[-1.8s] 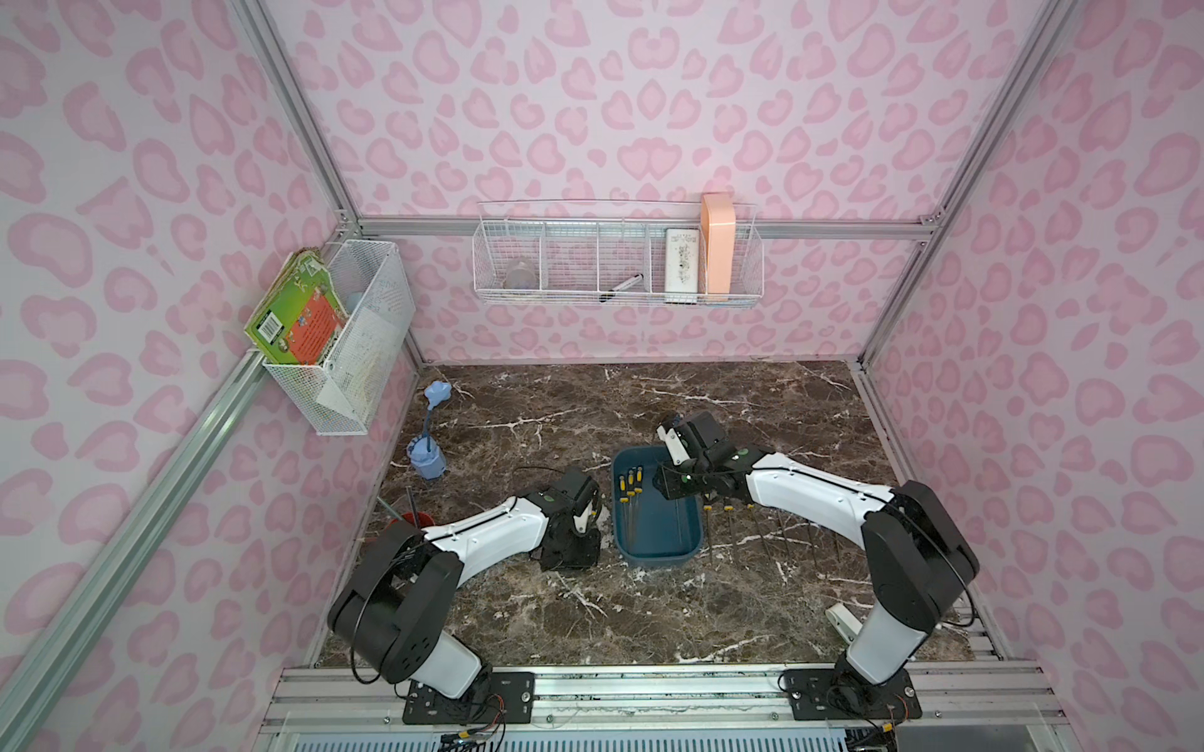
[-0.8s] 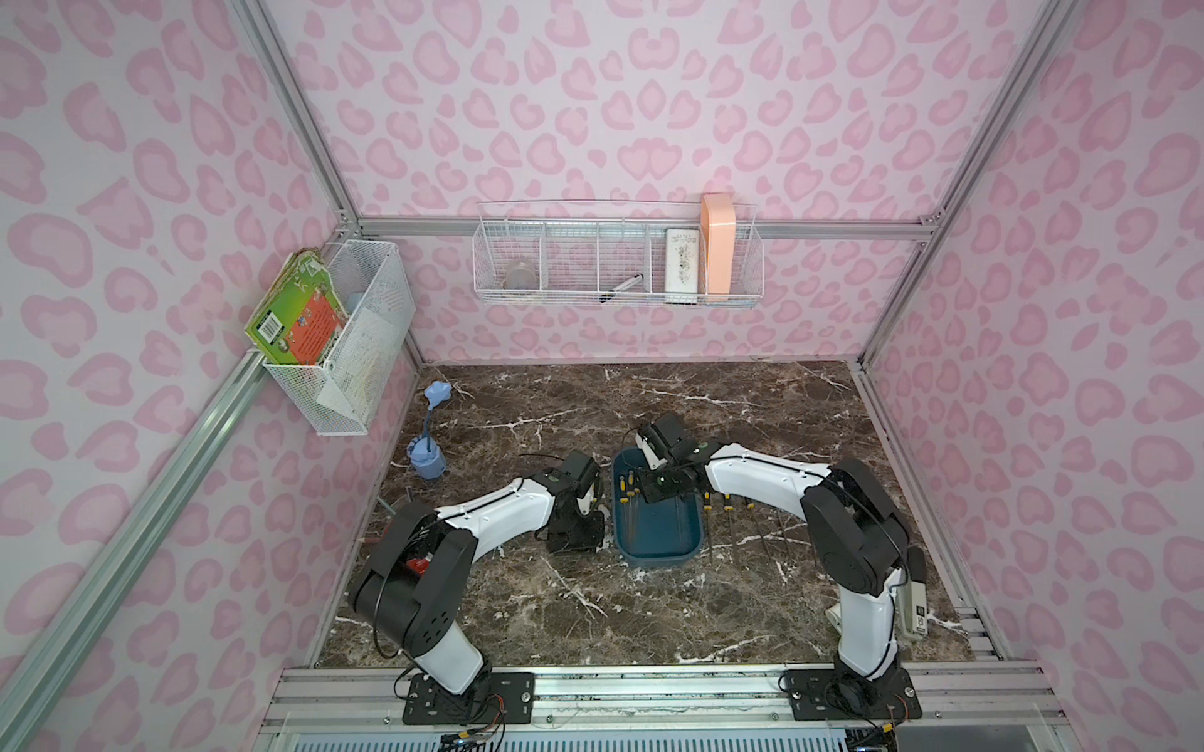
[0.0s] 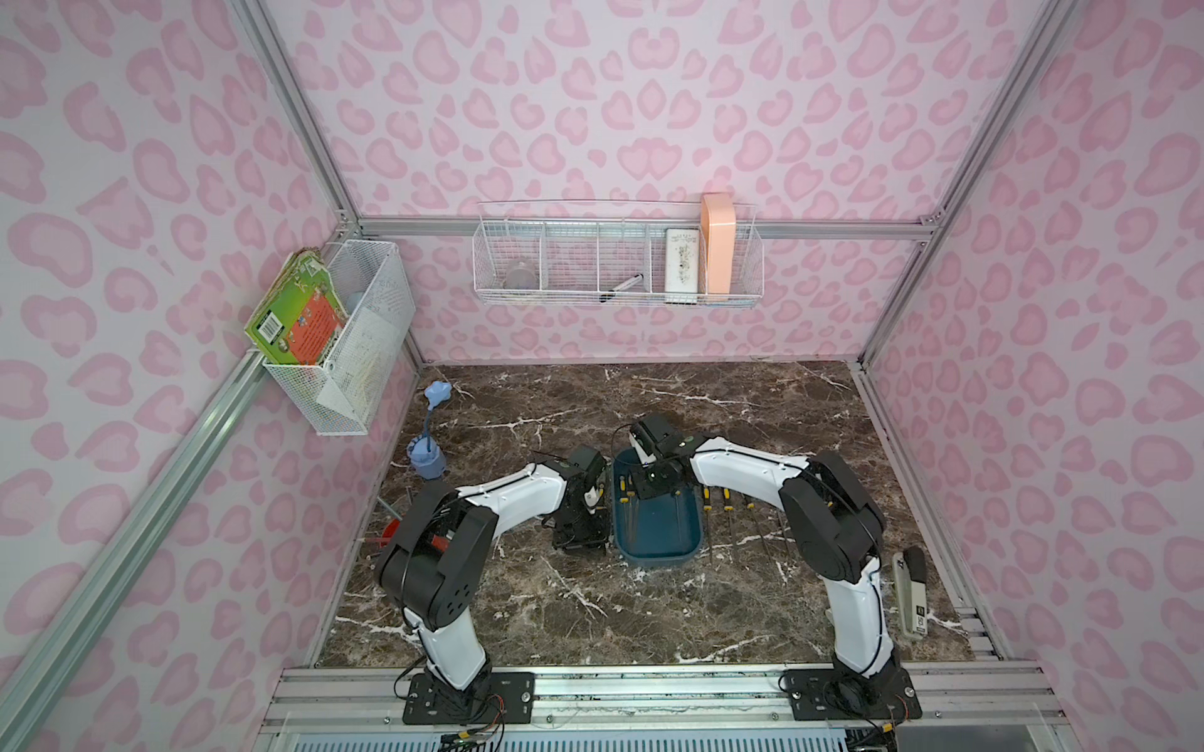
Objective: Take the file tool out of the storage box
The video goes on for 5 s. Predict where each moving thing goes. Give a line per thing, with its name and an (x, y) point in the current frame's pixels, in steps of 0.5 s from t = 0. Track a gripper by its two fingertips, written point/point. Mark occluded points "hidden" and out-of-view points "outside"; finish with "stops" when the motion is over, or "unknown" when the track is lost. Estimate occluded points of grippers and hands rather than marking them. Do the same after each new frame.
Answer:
yellow and black handled file: (636, 496) (636, 496) (642, 489) (652, 470) (651, 461) (644, 462) (626, 462) (589, 480) hidden hidden hidden
robot's left gripper: (594, 556)/(605, 555) (586, 543)/(602, 542) (595, 524)/(610, 524) (617, 513)/(635, 518) (642, 511)/(658, 524) (653, 514)/(660, 519) (654, 517)/(655, 518) (587, 533)/(588, 533) (570, 565)/(571, 566) stops
robot's right gripper: (636, 488)/(648, 484) (639, 486)/(645, 484) (645, 482)/(646, 482) (653, 446)/(654, 446) (645, 443)/(646, 442) (641, 444)/(642, 444) (640, 447)/(640, 446) (645, 435)/(655, 432) (637, 465)/(650, 462) (639, 485)/(650, 482) (631, 488)/(643, 485)

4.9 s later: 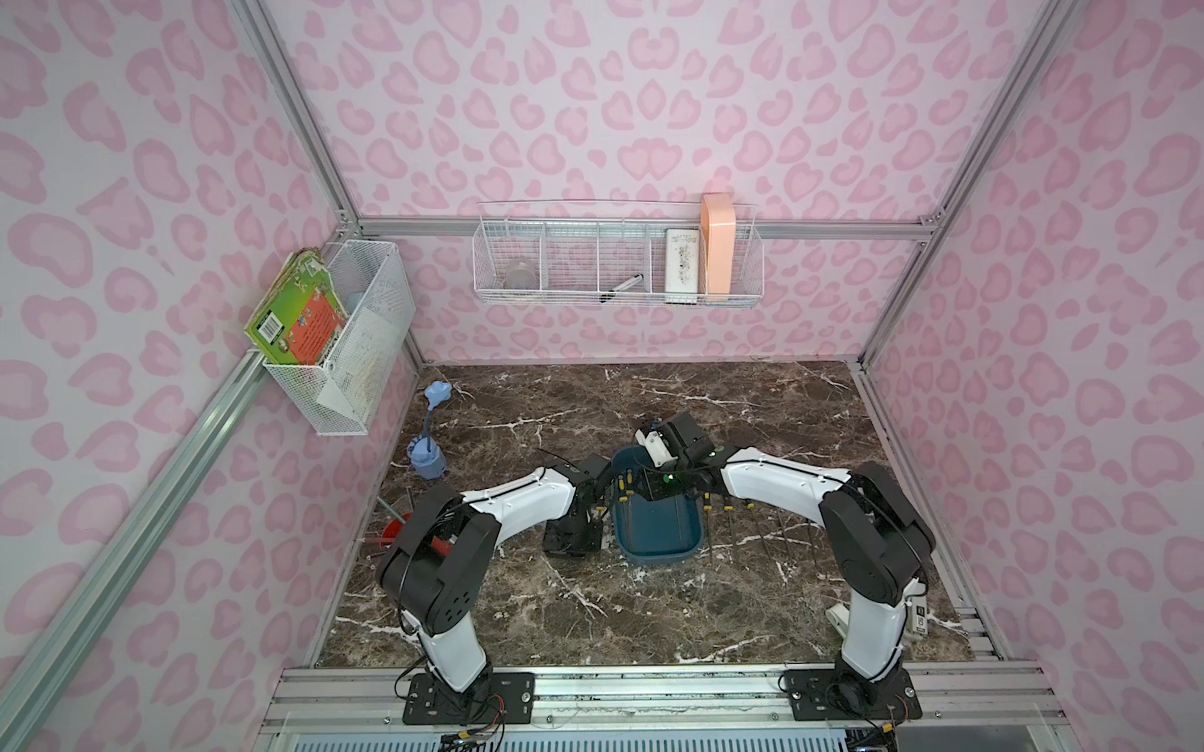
yellow and black handled file: (630, 500) (630, 500) (630, 500) (630, 498) (638, 487) (656, 474) (662, 471) (658, 469) (639, 466) (605, 463) (564, 506)
robot's left gripper: (576, 560)/(577, 560) (575, 559)/(576, 559) (574, 560)/(584, 560) (574, 548)/(588, 549) (569, 522)/(585, 523) (615, 506)/(631, 514) (647, 509)/(659, 521) (655, 511)/(662, 518) (661, 516)/(662, 516) (622, 507)/(624, 507) (555, 547)/(557, 547)
robot's right gripper: (633, 487)/(645, 484) (629, 487)/(641, 483) (626, 481)/(637, 478) (634, 479)/(639, 478) (640, 472)/(641, 472) (652, 447)/(653, 446) (661, 439)/(661, 438) (655, 437)/(655, 437) (656, 437)/(656, 437) (663, 443)/(664, 436) (650, 445)/(659, 443)

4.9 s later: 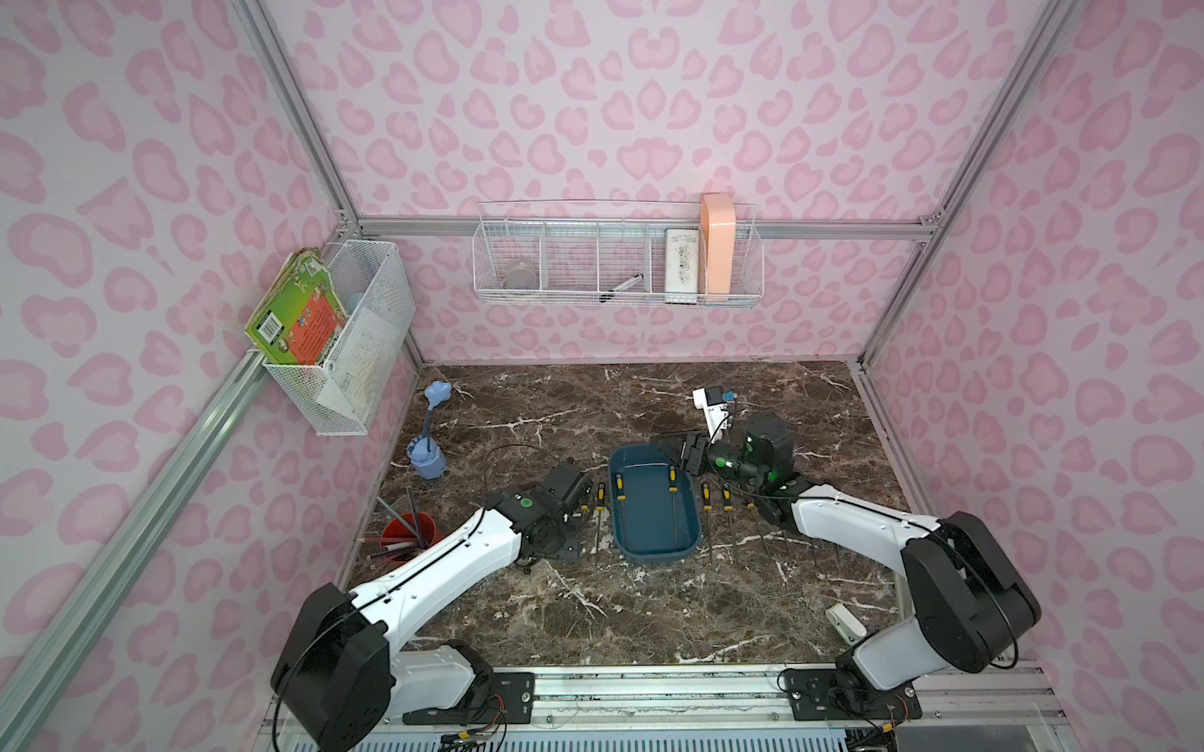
yellow and black handled file: (623, 502) (623, 502) (623, 502) (623, 502) (623, 502) (623, 502) (623, 502) (623, 501) (623, 497) (633, 480) (642, 470)
robot's left gripper: (558, 543)/(560, 543) (559, 555)/(561, 555) (557, 555)/(558, 555) (555, 556)/(563, 556) (548, 552)/(560, 552) (558, 538)/(569, 539) (565, 538)/(577, 539) (571, 538)/(582, 539) (575, 539)/(585, 540) (585, 533)/(596, 534) (617, 520)/(640, 526)
robot's right gripper: (651, 439)/(659, 437) (643, 460)/(654, 458) (636, 471)/(648, 468) (635, 483)/(647, 480) (624, 492)/(636, 488) (619, 488)/(632, 483) (625, 484)/(638, 479) (624, 484)/(636, 480) (624, 480)/(633, 477) (631, 471)/(633, 471) (643, 438)/(645, 438)

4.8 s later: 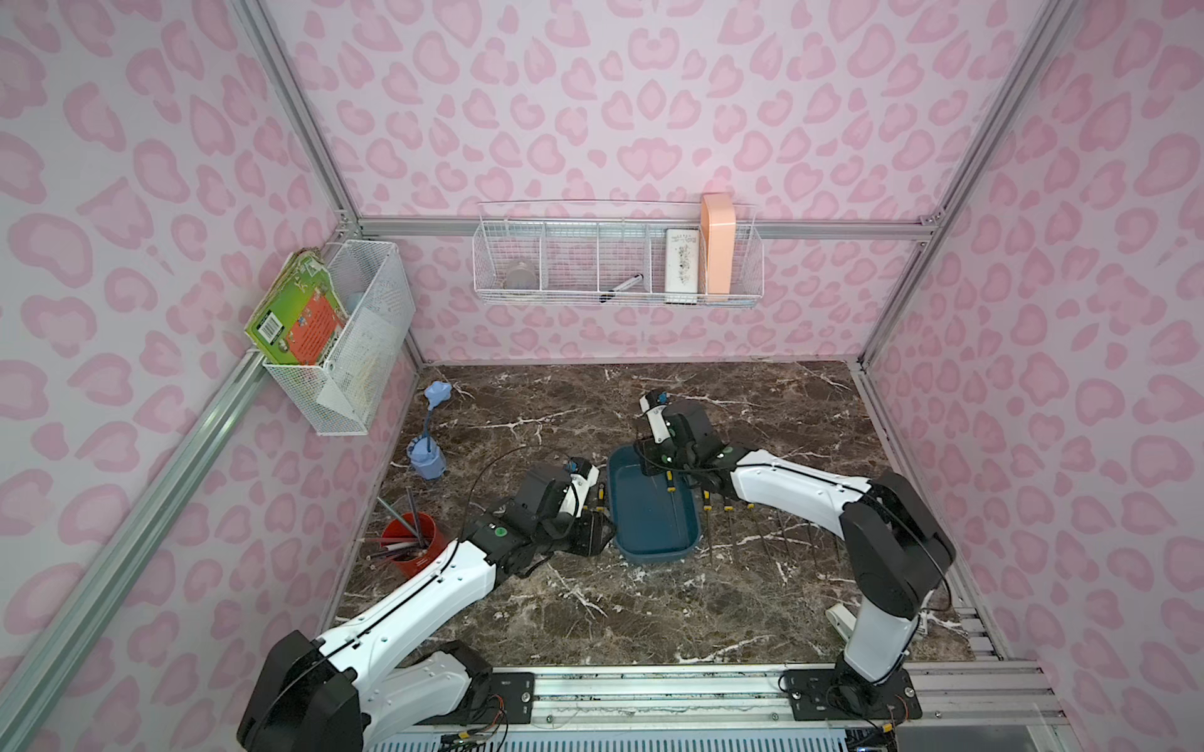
yellow and black handled file: (640, 470) (646, 471) (651, 471) (653, 472) (615, 478) hidden hidden hidden hidden (563, 508) (563, 508)
robot's left gripper: (598, 526)/(617, 530) (645, 514)/(665, 523) (670, 512)/(681, 519) (673, 515)/(674, 516) (628, 514)/(630, 514) (534, 552)/(536, 552) (524, 562)/(526, 562) (532, 557)/(534, 557) (526, 557)/(528, 558) (523, 560)/(526, 561) (516, 559)/(531, 562)
robot's right gripper: (635, 447)/(638, 446) (638, 430)/(640, 429) (639, 434)/(640, 433) (643, 432)/(644, 431) (656, 431)/(667, 427) (662, 445)/(673, 440) (666, 445)/(678, 439) (663, 442)/(674, 436) stops

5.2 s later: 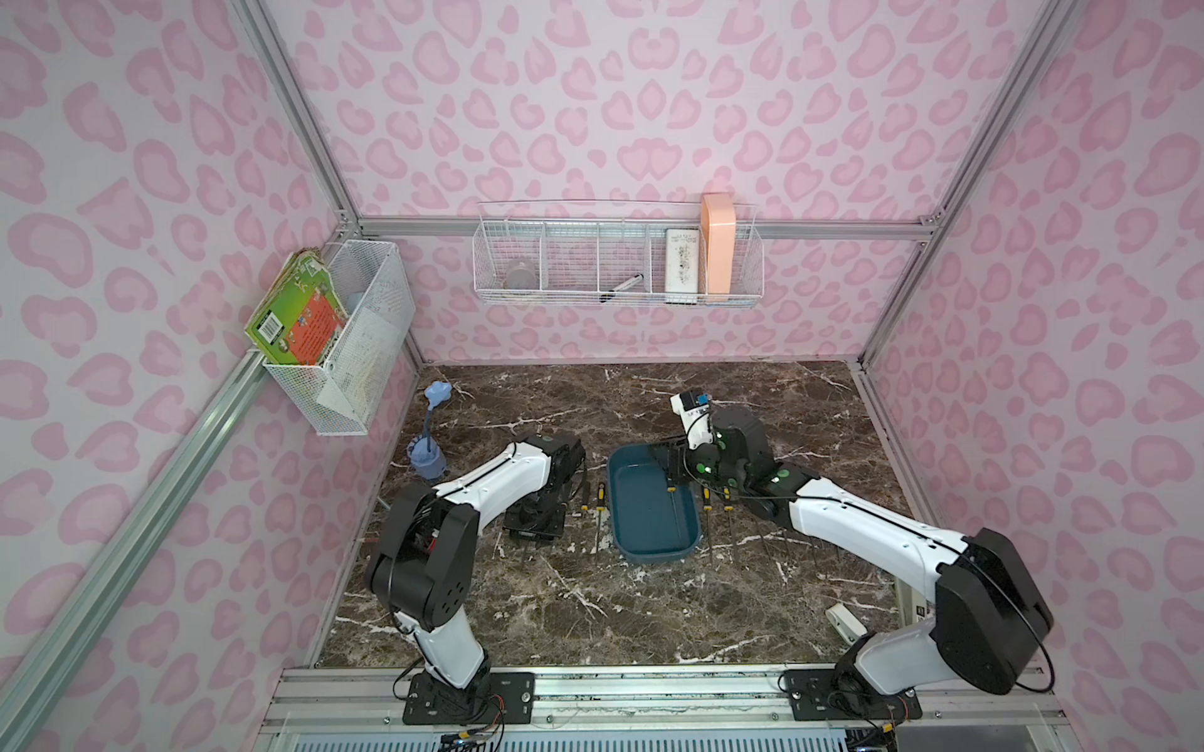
yellow and black handled file: (672, 496) (672, 496) (672, 496) (672, 496) (672, 496) (669, 495) (665, 482) (661, 461) (654, 455) stops
robot's left gripper: (521, 545)/(536, 547) (565, 527)/(575, 527) (589, 517)/(601, 519) (592, 519)/(604, 521) (596, 519)/(608, 522) (594, 519)/(613, 523) (599, 514)/(622, 520) (624, 500)/(653, 514) (658, 498)/(682, 510) (666, 500)/(680, 507) (666, 501)/(666, 501)
robot's right gripper: (648, 448)/(659, 444) (651, 477)/(660, 474) (655, 485)/(670, 480) (660, 483)/(675, 477) (653, 482)/(666, 478) (651, 476)/(653, 476) (647, 457)/(649, 457) (645, 420)/(647, 420) stops

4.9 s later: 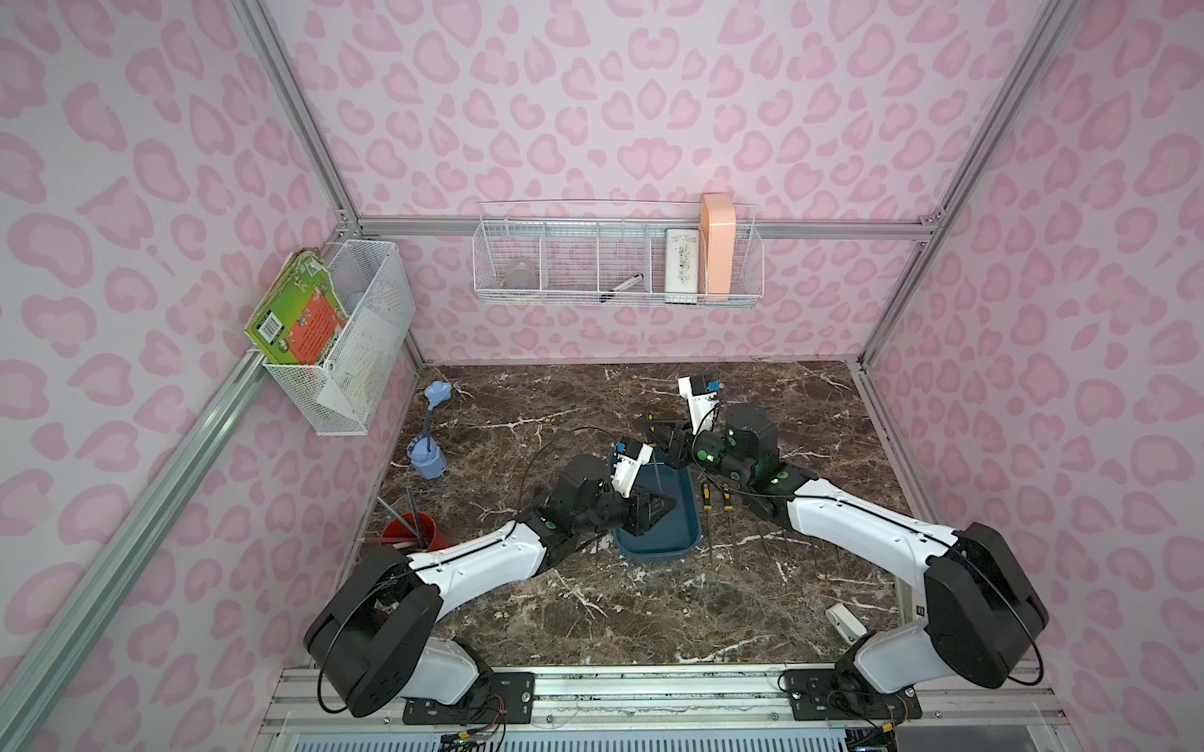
yellow and black handled file: (651, 455) (651, 461) (585, 457) hidden hidden hidden hidden hidden hidden (532, 509) (532, 509)
robot's left gripper: (669, 500)/(676, 503) (661, 505)/(662, 505) (576, 512)/(578, 512) (490, 548)/(491, 548) (499, 554)/(501, 555) (497, 554)/(499, 555) (495, 553)/(498, 554) (495, 554)/(501, 556) (476, 498)/(517, 500) (477, 479)/(523, 482) (477, 465)/(520, 465)
robot's right gripper: (644, 425)/(646, 425) (646, 429)/(650, 428) (671, 433)/(682, 428) (681, 440)/(691, 434) (689, 438)/(699, 432) (691, 437)/(700, 431) (691, 438)/(700, 432) (693, 438)/(702, 431) (700, 420)/(734, 410) (802, 467)/(852, 471) (795, 459)/(841, 458)

